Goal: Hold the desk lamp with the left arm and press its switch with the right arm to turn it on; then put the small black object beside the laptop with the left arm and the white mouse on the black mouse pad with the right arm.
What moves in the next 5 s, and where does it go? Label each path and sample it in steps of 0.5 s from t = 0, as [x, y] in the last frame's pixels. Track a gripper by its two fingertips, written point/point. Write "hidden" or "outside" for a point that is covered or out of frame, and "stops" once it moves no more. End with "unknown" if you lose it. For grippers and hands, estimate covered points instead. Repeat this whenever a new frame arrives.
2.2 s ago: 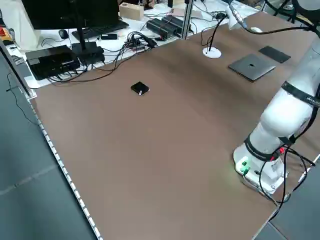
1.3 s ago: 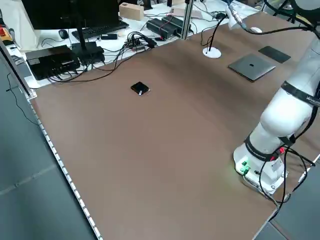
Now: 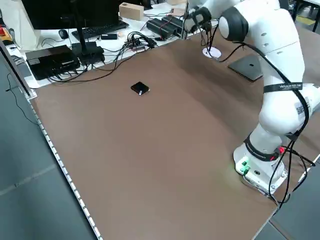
left gripper: [199, 31]/[210, 33] [202, 38]/[213, 40] [204, 44]/[215, 48] [205, 47]/[216, 51] [206, 48]/[216, 52] [207, 48]/[216, 52] stops
right gripper: outside outside [237, 39]/[238, 40] [230, 43]/[232, 44] [226, 45]/[227, 46] [223, 47]/[225, 48] [221, 48]/[223, 49] [219, 49]/[221, 50] [218, 49]/[220, 50] stops

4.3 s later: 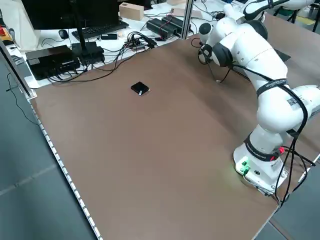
left gripper: [209, 49]/[214, 51] [209, 49]/[214, 51] [209, 49]/[214, 51] [209, 49]/[214, 51] [209, 49]/[214, 51] [209, 49]/[214, 51] [209, 49]/[214, 51] [208, 48]/[215, 51] [206, 47]/[216, 51] [203, 46]/[214, 50] [191, 45]/[203, 45]
right gripper: [218, 49]/[219, 50] [217, 50]/[219, 51] [216, 50]/[218, 51] [216, 51]/[218, 52] [216, 51]/[218, 52] [216, 51]/[218, 52] [216, 51]/[218, 52] [226, 40]/[228, 41] [235, 30]/[239, 31] [243, 21]/[247, 22] outside

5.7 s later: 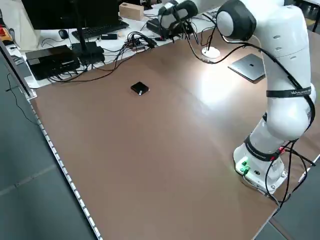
small black box: [140, 89] [140, 89] [140, 89] [140, 89] [140, 89] [140, 89] [140, 89] [140, 89] [140, 89] [144, 87] [163, 81]
left gripper: [174, 43]/[187, 38] [160, 53]/[174, 47] [147, 62]/[161, 56] [140, 71]/[154, 65] [137, 79]/[150, 72] [134, 87]/[147, 80] [134, 90]/[146, 82] [135, 91]/[146, 83] [136, 92]/[146, 84] [140, 91]/[149, 84] [160, 84]/[168, 78]
right gripper: outside outside outside outside outside [255, 32]/[262, 28] [262, 38]/[269, 34] [268, 43]/[275, 40] [269, 46]/[276, 42] [270, 47]/[277, 44] outside

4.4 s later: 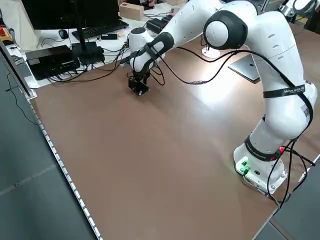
small black box: [140, 89] [159, 83] [179, 77] [198, 72] [214, 75] [226, 77] [225, 79] [223, 81] stops
left gripper: [136, 92]/[145, 85] [156, 86]/[164, 79] [175, 79]/[183, 74] [194, 74]/[201, 70] [210, 76]/[218, 72] [223, 78]/[230, 75] [221, 80]/[229, 77] [219, 82]/[228, 79] [213, 78]/[222, 73] [197, 64]/[207, 59] [183, 51]/[195, 47]

